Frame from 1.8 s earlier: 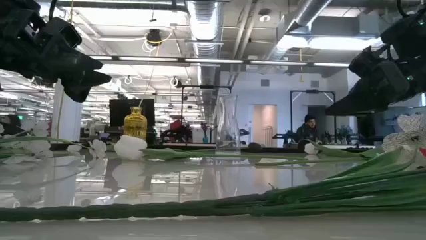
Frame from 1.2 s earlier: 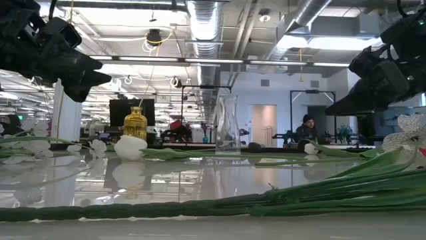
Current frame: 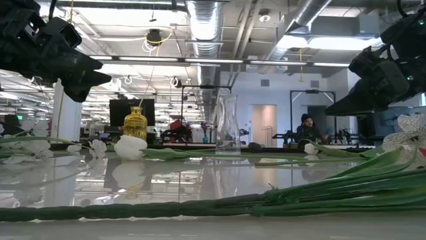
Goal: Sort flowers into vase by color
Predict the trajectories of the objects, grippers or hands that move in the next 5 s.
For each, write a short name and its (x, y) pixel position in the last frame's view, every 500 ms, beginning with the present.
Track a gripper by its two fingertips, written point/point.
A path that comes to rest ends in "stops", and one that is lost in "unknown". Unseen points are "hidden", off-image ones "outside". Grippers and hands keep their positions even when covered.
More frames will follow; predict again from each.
dark tulip with green stem: (110, 149) (110, 149) (110, 149) (110, 149) (110, 149) (110, 149) (110, 149) (109, 145) (107, 134) (103, 131) (95, 135)
robot's left gripper: (109, 78)/(101, 67) (109, 79)/(102, 65) (113, 80)/(110, 66) (123, 55)/(120, 41) (158, 91)/(158, 92) (158, 130)/(153, 134) (149, 151)/(142, 154) (140, 154)/(140, 155) (139, 122)/(139, 122) (137, 121)/(137, 121) (105, 121)/(105, 121)
robot's right gripper: (325, 114)/(325, 115) (325, 114)/(325, 115) (320, 100)/(320, 102) (318, 71)/(318, 72) (312, 84)/(312, 85) (315, 92)/(314, 94) (317, 92)/(316, 93) (316, 91)/(315, 92) (316, 91)/(315, 92) (323, 82)/(321, 84) (322, 77)/(321, 78)

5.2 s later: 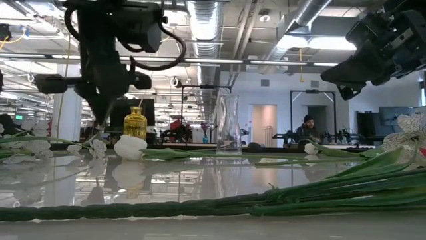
dark tulip with green stem: (92, 137) (91, 140) (97, 148) (97, 148) (97, 148) (101, 140) (118, 125) (140, 138) (146, 148) stops
yellow glass vase: (135, 129) (135, 129) (135, 129) (135, 129) (135, 129) (135, 129) (139, 129) (151, 130) (155, 130) stops
robot's left gripper: (102, 125)/(101, 125) (98, 123)/(103, 128) (98, 129)/(117, 129) (96, 156)/(115, 154) (83, 158)/(93, 158) (100, 148)/(100, 148) (133, 113)/(133, 113) (147, 63)/(147, 63) (151, 116)/(151, 115) (169, 135)/(183, 129) (186, 116)/(182, 119)
robot's right gripper: (322, 77)/(321, 78) (324, 80)/(322, 82) (331, 95)/(329, 97) (340, 99)/(337, 100) (341, 102)/(339, 103) (343, 106)/(341, 107) (341, 103)/(339, 104) (340, 99)/(337, 100) (334, 87)/(332, 89) (337, 93)/(335, 94) (337, 92)/(335, 94)

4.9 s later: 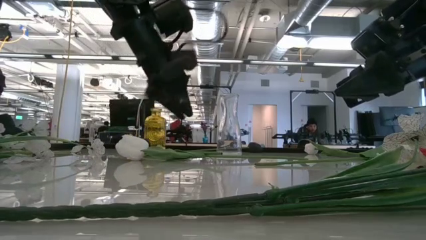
dark tulip with green stem: (146, 148) (146, 148) (146, 148) (146, 136) (145, 87) (146, 50) (131, 58) (122, 62) (123, 65) stops
robot's left gripper: (185, 118)/(190, 117) (177, 139)/(166, 144) (162, 156)/(154, 158) (154, 148)/(154, 148) (160, 85)/(160, 85) (153, 55)/(153, 55) (135, 64)/(135, 64) (128, 67)/(128, 67) stops
robot's right gripper: (337, 93)/(335, 94) (336, 91)/(334, 93) (335, 90)/(332, 92) (332, 84)/(330, 85) (331, 80)/(329, 82) (330, 79)/(328, 81) (329, 80)/(327, 82) (325, 82)/(324, 83) stops

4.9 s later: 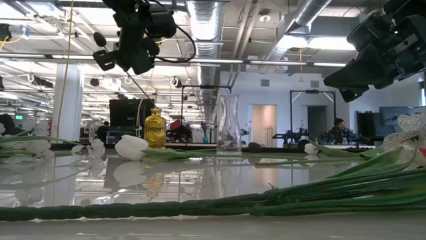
dark tulip with green stem: (120, 66) (125, 72) (129, 72) (141, 62) (176, 95) (206, 152) (210, 151) (210, 146) (210, 133) (210, 119) (201, 91)
robot's left gripper: (127, 70)/(127, 70) (131, 78)/(131, 78) (133, 69)/(133, 69) (146, 64)/(146, 64) (168, 36)/(168, 36) (179, 34)/(179, 34) (211, 107)/(202, 113) (218, 138)/(205, 143) (216, 157)/(202, 160) (214, 135)/(214, 135) (204, 43)/(204, 43)
robot's right gripper: (325, 82)/(324, 83) (325, 82)/(324, 84) (325, 82)/(324, 84) (325, 81)/(323, 82) (320, 41)/(318, 43) (309, 33)/(306, 36) (311, 56)/(308, 59) (314, 64)/(311, 67) (318, 72)/(315, 75) (319, 72)/(316, 75) (311, 53)/(308, 55)

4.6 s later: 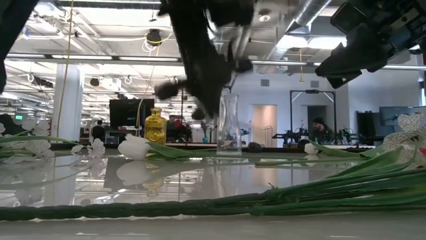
dark tulip with green stem: (210, 117) (199, 85) (187, 52) (179, 26) (183, 22) (186, 17) (188, 15) hidden (206, 18) (205, 21) (202, 23)
robot's left gripper: (215, 115)/(215, 115) (197, 41)/(197, 41) (195, 35)/(195, 35) (195, 27)/(195, 27) (190, 37)/(190, 37) (191, 35)/(194, 29) (167, 8)/(169, 4) (187, 1)/outside (213, 8)/(212, 1) (205, 14)/(203, 6) (210, 14)/(209, 6)
robot's right gripper: (319, 72)/(316, 75) (303, 38)/(300, 39) (246, 23)/(246, 18) (213, 34)/(211, 14) (201, 35)/(200, 20) (200, 49)/(200, 48) (210, 6)/(210, 5) outside outside outside outside

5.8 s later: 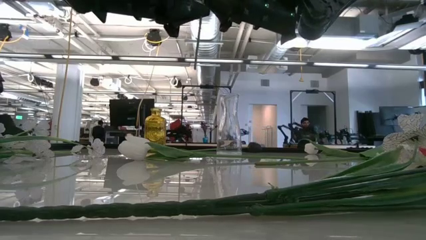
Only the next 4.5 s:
dark tulip with green stem: (199, 27) (188, 32) (177, 38) (166, 43) (167, 49) (167, 55) (169, 65) (165, 79) (166, 85) (166, 88)
robot's left gripper: (210, 11)/(210, 11) (205, 22)/(205, 22) (176, 57)/(176, 57) (166, 66)/(166, 66) (164, 69)/(164, 69) (167, 79)/(167, 79) (165, 88)/(165, 88) (162, 94)/(163, 94) (159, 100)/(163, 100) (164, 82)/(167, 80)
robot's right gripper: outside (227, 15)/(223, 29) (271, 46)/(264, 57) (303, 44)/(292, 59) (299, 39)/(288, 54) (299, 37)/(288, 52) (302, 43)/(290, 58) stops

